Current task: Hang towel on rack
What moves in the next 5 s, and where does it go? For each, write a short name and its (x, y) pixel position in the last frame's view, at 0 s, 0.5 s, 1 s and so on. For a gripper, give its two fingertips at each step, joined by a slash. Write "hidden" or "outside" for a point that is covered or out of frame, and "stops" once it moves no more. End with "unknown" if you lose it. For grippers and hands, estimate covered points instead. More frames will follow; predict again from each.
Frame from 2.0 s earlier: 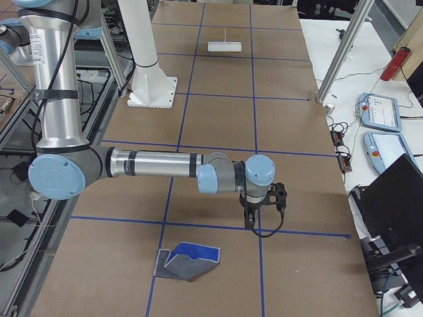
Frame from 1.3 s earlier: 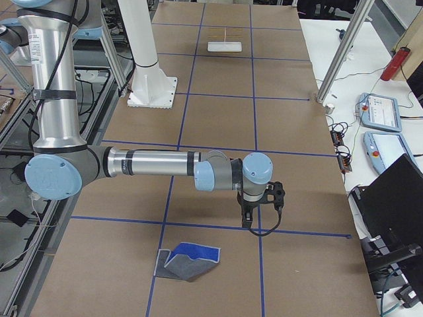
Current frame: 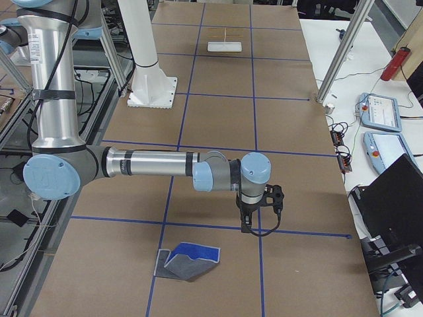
gray and blue towel: (188, 262) (188, 262) (188, 262) (188, 262) (188, 262) (188, 262) (197, 255) (209, 248) (254, 199) (274, 145) (266, 107)
robot's left gripper: outside outside/(241, 0) outside/(241, 0) outside outside outside outside outside outside/(259, 2) (265, 24)/(268, 30) (267, 41)/(274, 44)
robot's right gripper: (244, 206)/(244, 229) (239, 212)/(237, 235) (216, 228)/(216, 252) (194, 253)/(193, 278) (187, 261)/(185, 286) (185, 259)/(183, 283) (189, 265)/(189, 270) (217, 239)/(217, 239) (263, 182)/(264, 183) (285, 130)/(285, 131) (264, 87)/(265, 87)

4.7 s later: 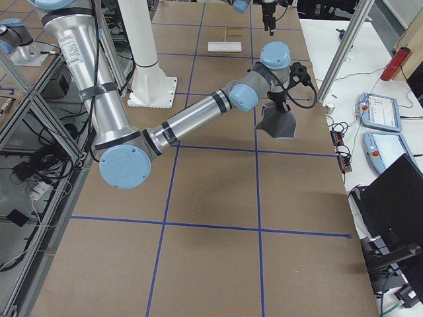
gray and blue towel: (277, 122) (258, 97) (244, 78) (241, 74) (237, 70) (238, 71) (239, 71) (240, 71) (241, 71) (242, 68) (248, 49)
robot's left gripper: (266, 32)/(271, 37) (266, 46)/(274, 48) (260, 55)/(270, 55) (257, 67)/(266, 66) (254, 72)/(262, 71) (253, 72)/(261, 72) (251, 72)/(258, 72) (251, 74)/(255, 74) (252, 74)/(253, 74) (258, 67)/(258, 67) (263, 43)/(263, 43)
robot's right gripper: (279, 110)/(280, 110) (254, 77)/(254, 77) (243, 66)/(243, 66) (237, 60)/(237, 60) (236, 58)/(236, 58) (236, 58)/(236, 58) (237, 58)/(237, 58) (237, 59)/(238, 59) (237, 59)/(237, 59) (234, 58)/(238, 62) (232, 72)/(239, 84)

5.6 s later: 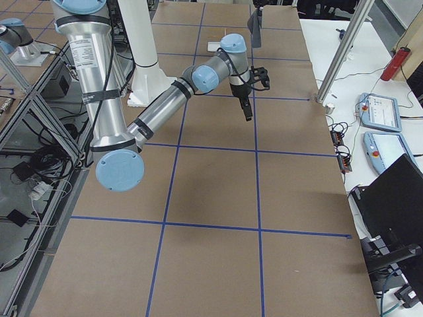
gray and blue towel: (254, 28) (246, 26) (238, 25) (230, 27) (228, 29) (227, 31) (226, 33) stops
robot's left gripper: (259, 18)/(259, 18) (250, 15)/(250, 15) (241, 14)/(241, 14) (234, 15)/(234, 15) (227, 18)/(227, 18) (225, 23)/(226, 23) (226, 25)/(228, 25) (228, 18)/(229, 20) (234, 9)/(233, 14) outside outside
robot's right gripper: (244, 106)/(249, 120) (248, 144)/(252, 161) (241, 167)/(245, 186) (238, 169)/(241, 189) (237, 172)/(239, 192) (237, 172)/(239, 192) (239, 171)/(242, 191) (239, 173)/(241, 193) (238, 175)/(241, 196) (240, 179)/(242, 200) (235, 189)/(235, 211)

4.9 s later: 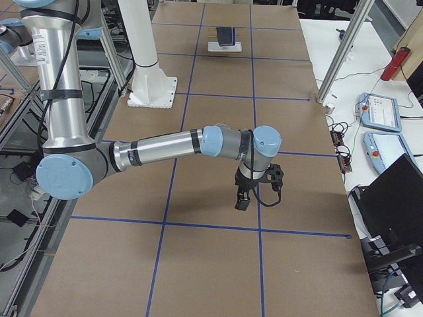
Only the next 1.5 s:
robot's right gripper: (238, 185)/(238, 207) (230, 202)/(230, 224) (231, 206)/(230, 229) (235, 203)/(235, 226)

